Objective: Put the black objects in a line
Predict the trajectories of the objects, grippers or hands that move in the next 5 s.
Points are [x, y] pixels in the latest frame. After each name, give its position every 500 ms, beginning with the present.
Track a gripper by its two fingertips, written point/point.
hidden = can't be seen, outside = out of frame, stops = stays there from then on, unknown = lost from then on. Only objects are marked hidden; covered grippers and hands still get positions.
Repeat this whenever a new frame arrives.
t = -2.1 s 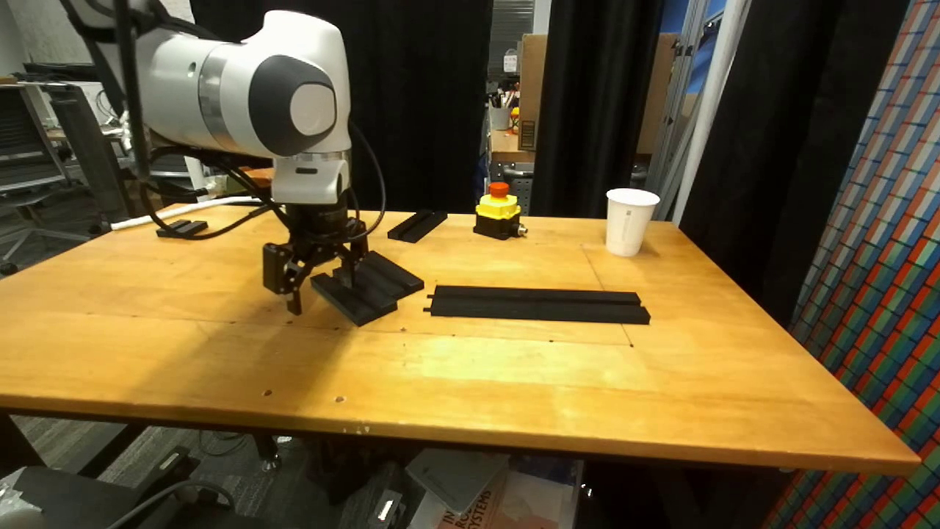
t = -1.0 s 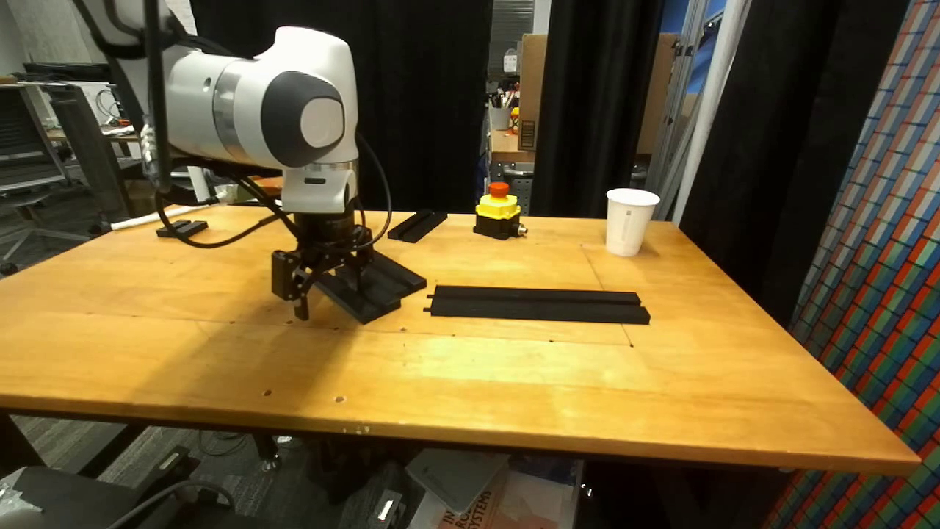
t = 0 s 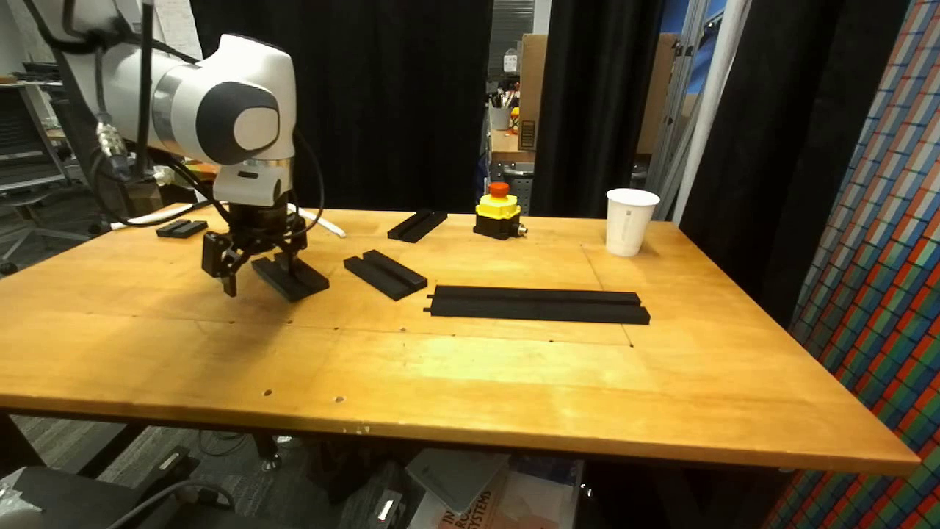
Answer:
gripper: [234, 294]/[284, 275] [225, 283]/[273, 265] [240, 254]/[285, 236] [292, 235]/[331, 214] [344, 247]/[381, 225] [368, 269]/[403, 246] [384, 273]/[416, 249] [388, 265]/[418, 241] stops

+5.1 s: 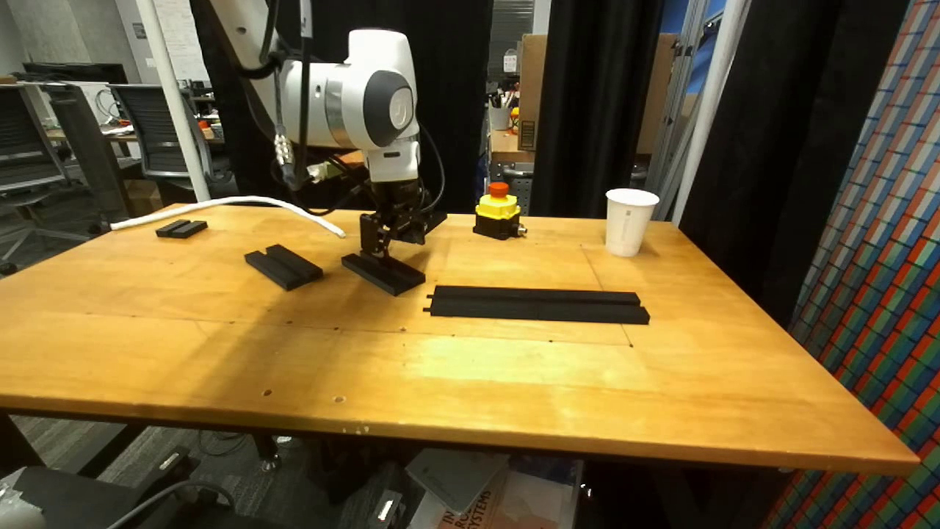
short black track piece: [383, 270] [378, 270] [364, 270] [364, 270] [372, 273] [375, 278] [365, 289] [360, 300] [360, 302] [361, 301] [370, 301]
gripper: [387, 267]/[419, 245] [384, 267]/[417, 246] [368, 270]/[406, 252] [368, 277]/[406, 259] [375, 279]/[409, 259] [382, 284]/[408, 261] [366, 295]/[386, 268] [370, 307]/[377, 276] [367, 308]/[368, 276] [367, 305]/[367, 272] [381, 304]/[381, 271]

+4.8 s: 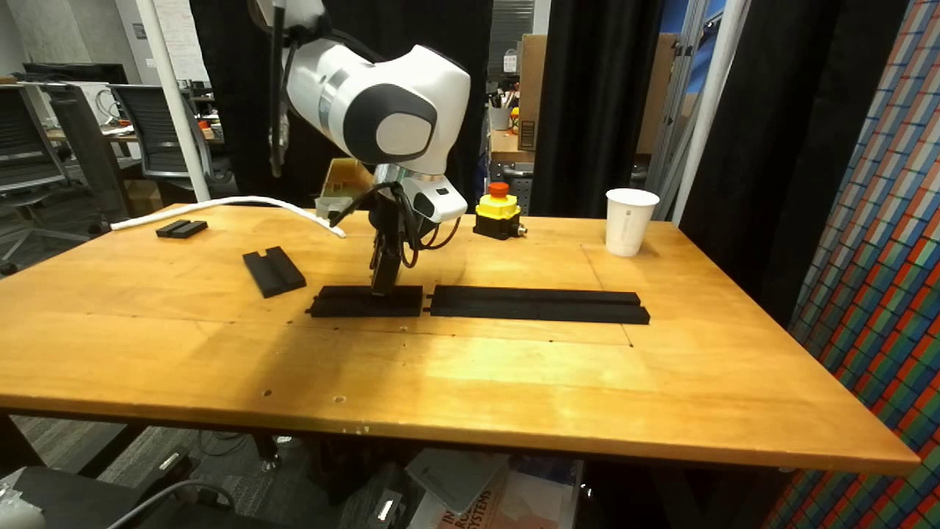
short black track piece: [367, 301] [375, 300] [383, 300] [391, 299] [398, 298] [403, 295] [409, 295] [415, 297] [420, 297] [426, 297] [430, 297]
long black track piece: [539, 304] [543, 304] [551, 304] [558, 304] [563, 304] [565, 304] [570, 305] [577, 306] [583, 306] [589, 307] [592, 307]
gripper: [375, 305]/[376, 272] [386, 300]/[386, 268] [392, 300]/[392, 267] [401, 301]/[406, 269] [408, 299]/[418, 267] [412, 296]/[426, 266] [417, 296]/[431, 265] [424, 297]/[438, 266] [427, 298]/[437, 266] [435, 299]/[439, 265] [438, 300]/[439, 265]

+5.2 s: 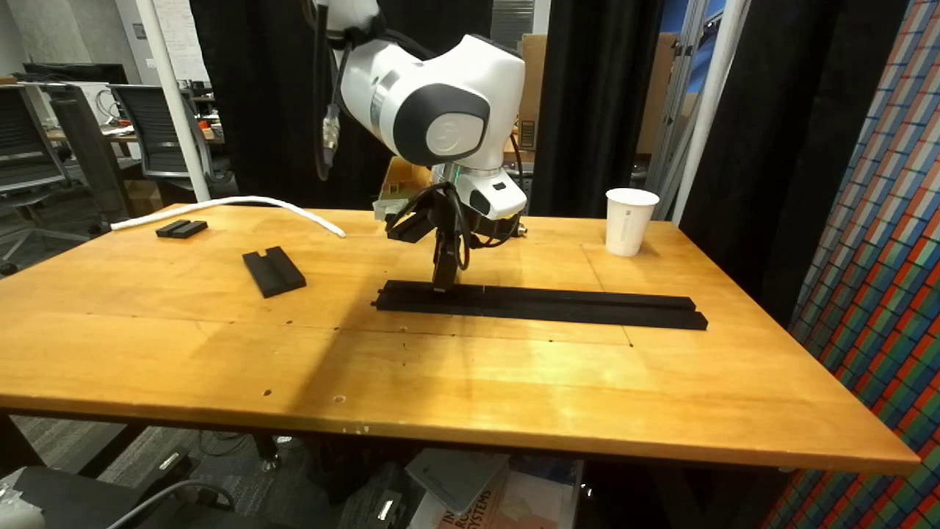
short black track piece: [273, 270] [273, 270] [273, 270] [273, 270] [273, 270] [273, 270] [273, 270] [273, 270] [276, 270] [284, 268] [295, 272]
gripper: [438, 299]/[439, 265] [438, 293]/[438, 259] [417, 270]/[419, 239] [315, 235]/[332, 209] [230, 232]/[270, 212] [220, 252]/[268, 235] [235, 262]/[284, 244] [243, 269]/[292, 251] [248, 273]/[297, 256] [262, 276]/[298, 263] [270, 280]/[303, 265]

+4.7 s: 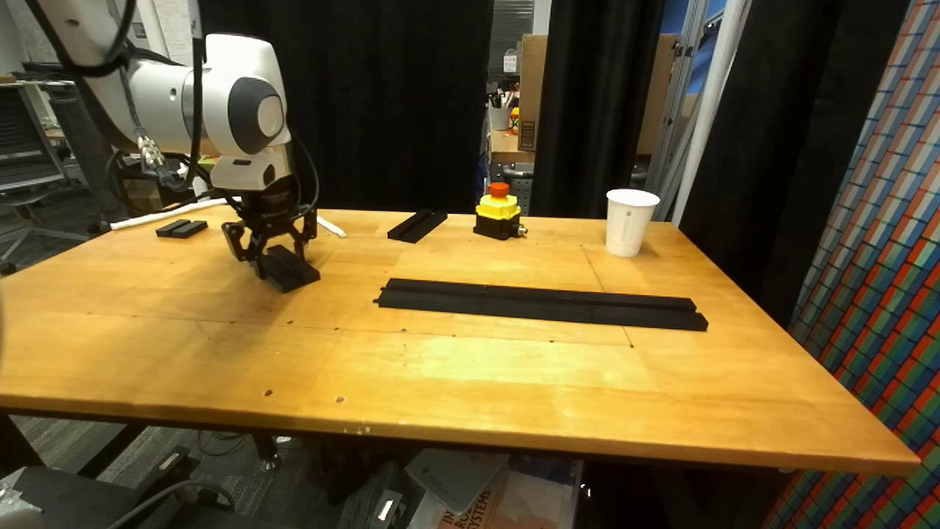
short black track piece: [286, 267] [299, 274] [304, 291] [308, 287] [312, 285] [315, 284] [317, 276] [316, 276] [326, 280] [333, 284] [337, 284]
gripper: [264, 276]/[299, 263] [275, 286]/[306, 269] [293, 304]/[316, 283] [301, 303]/[318, 280] [305, 303]/[319, 280] [310, 299]/[324, 276] [312, 292]/[326, 270] [310, 292]/[325, 270] [320, 295]/[335, 273] [328, 300]/[343, 278] [330, 299]/[345, 277]

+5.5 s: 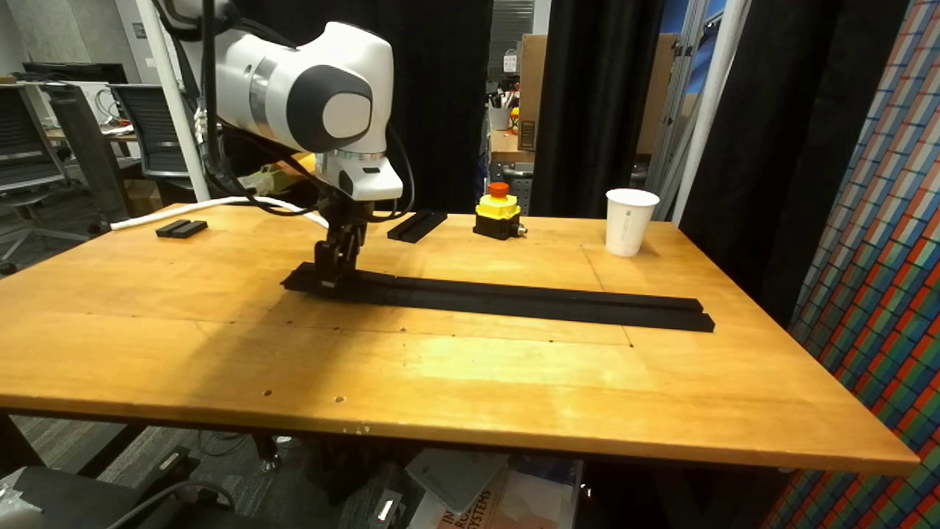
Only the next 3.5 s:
gripper: [334, 297]/[348, 276] [337, 295]/[351, 274] [341, 294]/[354, 274] [345, 294]/[359, 273] [346, 296]/[364, 269] [344, 270]/[359, 242] [306, 217]/[303, 190] [221, 145]/[189, 131]

